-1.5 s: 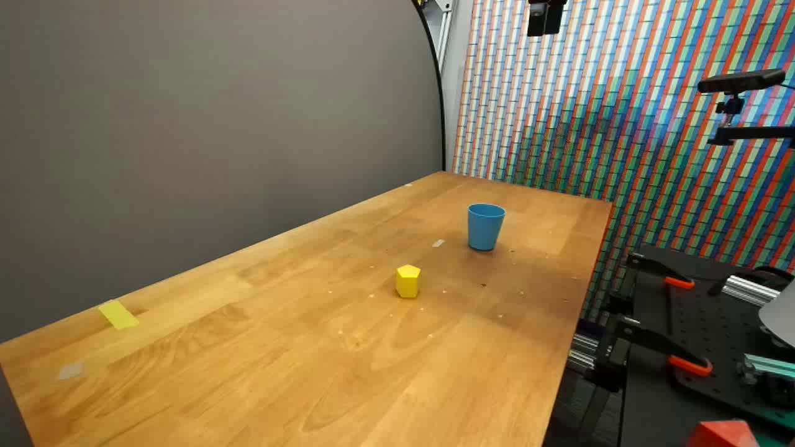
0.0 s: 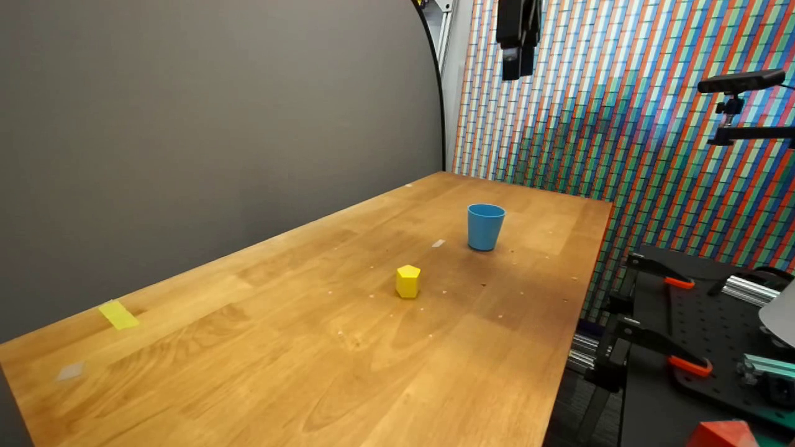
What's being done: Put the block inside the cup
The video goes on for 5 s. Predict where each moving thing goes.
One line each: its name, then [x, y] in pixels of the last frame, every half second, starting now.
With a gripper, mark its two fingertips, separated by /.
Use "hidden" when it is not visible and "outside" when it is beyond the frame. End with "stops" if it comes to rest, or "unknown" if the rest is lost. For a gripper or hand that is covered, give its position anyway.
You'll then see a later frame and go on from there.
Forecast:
yellow pentagonal block: [407, 281] [407, 281] [407, 281] [407, 281] [407, 281] [407, 281] [416, 262] [439, 228] [475, 182] hidden hidden
gripper: [524, 76]/[511, 81] [478, 158]/[461, 170] [453, 208]/[427, 229] [442, 237]/[414, 265] [430, 257]/[402, 287] [420, 265]/[394, 292] [416, 270]/[402, 284] [443, 202]/[429, 214] [482, 170]/[467, 182] [502, 189]/[487, 201] [504, 186]/[473, 209]

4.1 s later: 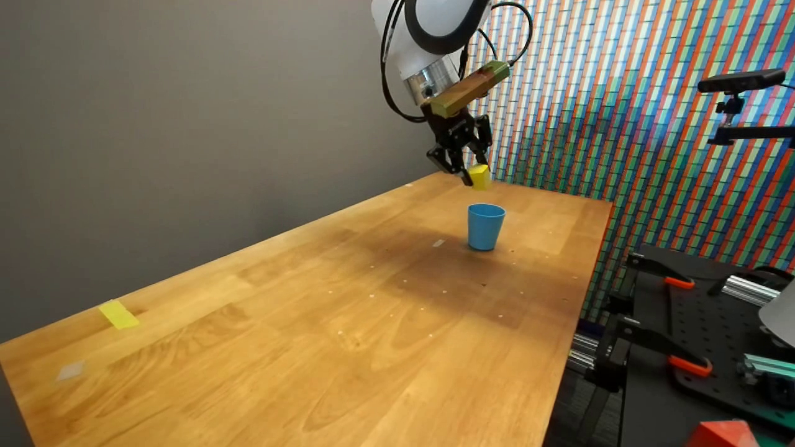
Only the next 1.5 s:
gripper: [486, 172]/[471, 184] [504, 191]/[488, 204] [501, 184]/[469, 208] [463, 133]/[427, 146]

